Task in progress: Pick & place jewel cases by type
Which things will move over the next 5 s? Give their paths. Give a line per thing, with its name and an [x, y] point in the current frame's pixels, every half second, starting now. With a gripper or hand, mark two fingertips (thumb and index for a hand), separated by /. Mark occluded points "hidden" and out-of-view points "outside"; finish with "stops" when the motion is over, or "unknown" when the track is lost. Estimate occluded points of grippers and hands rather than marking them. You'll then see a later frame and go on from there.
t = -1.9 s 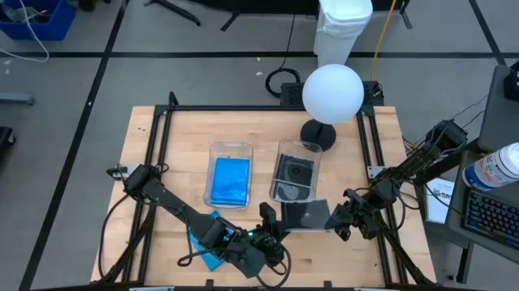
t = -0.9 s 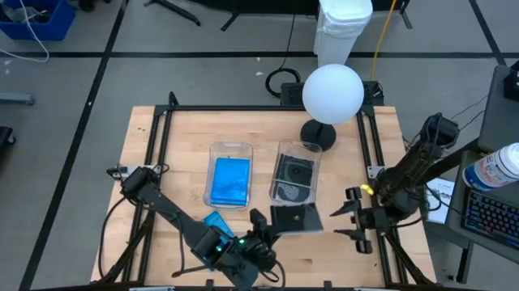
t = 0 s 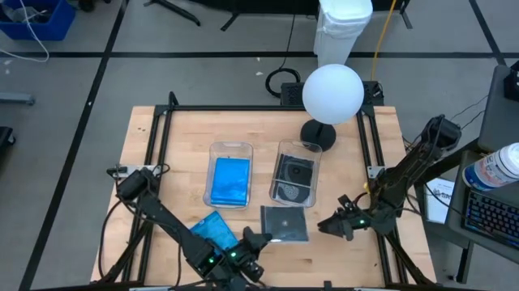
black jewel case: [284, 224] [283, 221] [289, 217] [297, 216] [300, 215] [302, 218] [302, 224] [292, 195] [293, 162] [296, 155] [301, 166]
robot's left gripper: [273, 235]/[273, 236] [272, 234]/[271, 234] [278, 228]/[277, 227] [284, 229]/[283, 229] [286, 227]/[285, 227] [283, 232]/[279, 229] [269, 222]/[267, 227] [232, 184]/[235, 196] [227, 185]/[227, 192] [223, 193]/[224, 200] [222, 194]/[223, 201]
robot's right gripper: [319, 230]/[318, 226] [307, 217]/[307, 214] [303, 213]/[302, 209] [307, 221]/[303, 215] [307, 220]/[306, 218] [307, 219]/[307, 218] [309, 221]/[309, 220] [301, 196]/[301, 196] [300, 164]/[301, 164] [300, 153]/[300, 153] [304, 170]/[304, 170]

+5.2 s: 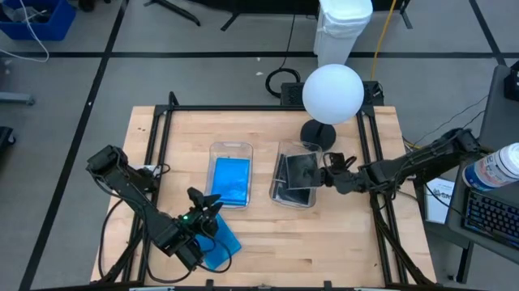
black jewel case: [303, 171] [296, 174] [294, 177] [293, 179] stops
human hand: outside outside [450, 34]/[453, 39] outside outside outside outside outside [514, 25]/[517, 31] outside outside
robot's left gripper: [222, 194]/[223, 201] [221, 196]/[223, 203] [220, 196]/[221, 203] [220, 197]/[221, 203] [220, 196]/[221, 203] [223, 194]/[224, 201] [225, 194]/[227, 201] [227, 196]/[228, 203] [232, 215]/[232, 219] [213, 259]/[213, 260] [223, 288]/[223, 288]
robot's right gripper: [307, 170]/[307, 170] [300, 173]/[300, 173] [297, 176]/[297, 176] [295, 179]/[297, 179] [294, 181]/[299, 179] [297, 183]/[301, 179] [302, 182]/[306, 176] [310, 180]/[314, 173] [309, 192]/[310, 184] [306, 237]/[306, 237] [289, 245]/[289, 245]

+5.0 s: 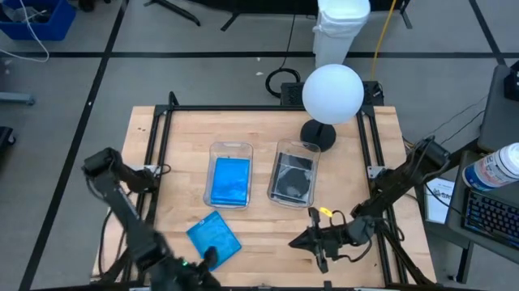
blue jewel case: [214, 240] [214, 240] [214, 240] [214, 240] [214, 240] [214, 240] [214, 240] [214, 240] [215, 241] [222, 247] [227, 249]
robot's left gripper: [221, 289]/[221, 289] [196, 224]/[196, 225] [185, 223]/[185, 224] [193, 225]/[193, 226] [200, 244]/[199, 245] [200, 253]/[194, 261] [203, 248]/[196, 258] [205, 244]/[197, 252] [205, 243]/[198, 252] [210, 242]/[204, 252] [217, 238]/[213, 247]
robot's right gripper: [290, 245]/[290, 245] [313, 218]/[313, 218] [328, 195]/[328, 195] [312, 210]/[312, 210] [274, 237]/[274, 237] [254, 246]/[254, 246] [251, 236]/[251, 236] [252, 231]/[252, 231] [240, 239]/[240, 239] [240, 244]/[240, 244] [243, 254]/[243, 254]

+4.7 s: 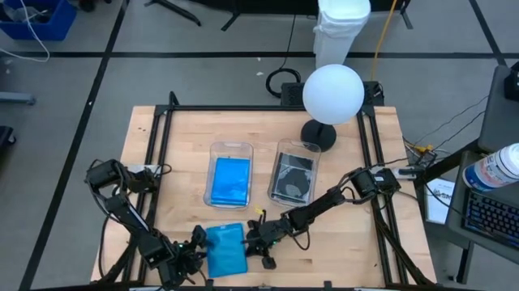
blue jewel case: [226, 250] [228, 248] [230, 246] [231, 246] [232, 244] [234, 242] [238, 241] [243, 240] [250, 244] [245, 239] [245, 235]
robot's left gripper: [214, 241]/[209, 251] [217, 239]/[212, 248] [215, 243]/[210, 253] [215, 242]/[210, 251] [215, 242]/[209, 251] [214, 242]/[209, 251] [215, 242]/[209, 252] [215, 243]/[210, 252] [218, 241]/[212, 249] [227, 240]/[221, 248] [232, 242]/[226, 250]
robot's right gripper: [243, 252]/[243, 252] [242, 254]/[242, 254] [240, 250]/[239, 250] [239, 256]/[238, 251] [243, 250]/[242, 243] [244, 247]/[243, 239] [247, 248]/[247, 240] [246, 248]/[247, 239] [253, 261]/[253, 251] [253, 257]/[254, 247] [256, 246]/[257, 239]

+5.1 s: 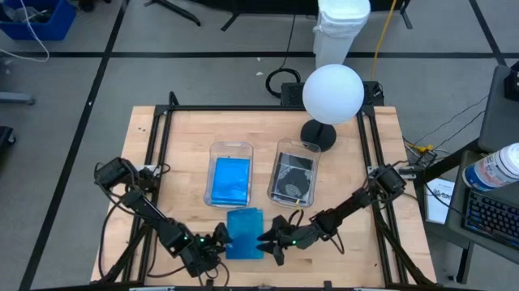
blue jewel case: [245, 234] [246, 235] [244, 235] [242, 234] [241, 236] [239, 241] [236, 244] [234, 246] [234, 248] [233, 249] [235, 245]
robot's left gripper: [233, 241]/[226, 249] [233, 242]/[225, 249] [231, 242]/[223, 249] [232, 242]/[224, 249] [221, 247]/[214, 259] [218, 238]/[216, 253] [228, 238]/[225, 254] [225, 248]/[224, 249] [224, 248]/[224, 250] [224, 250]/[223, 252] [228, 243]/[227, 246]

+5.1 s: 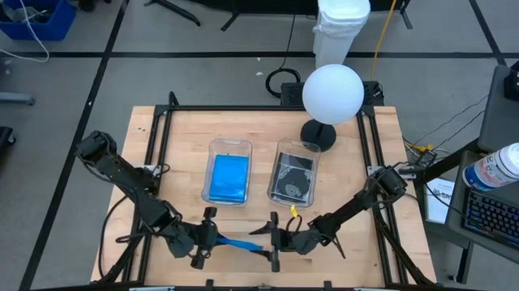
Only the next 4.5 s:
blue jewel case: [236, 243] [238, 238] [238, 240] [237, 242] [233, 241] [225, 194] [224, 164] [225, 163] [225, 170] [228, 175]
robot's left gripper: [229, 242]/[229, 244] [230, 239]/[230, 242] [227, 242]/[224, 253] [219, 248]/[212, 265] [192, 259]/[184, 273] [190, 258]/[186, 267] [185, 262]/[181, 270] stops
robot's right gripper: [249, 250]/[249, 234] [247, 239]/[247, 238] [247, 239]/[247, 237] [247, 240]/[247, 239] [245, 241]/[244, 240] [235, 190]/[235, 189] [232, 157]/[233, 156] [232, 158]/[233, 158] [233, 165]/[233, 165] [233, 172]/[234, 172]

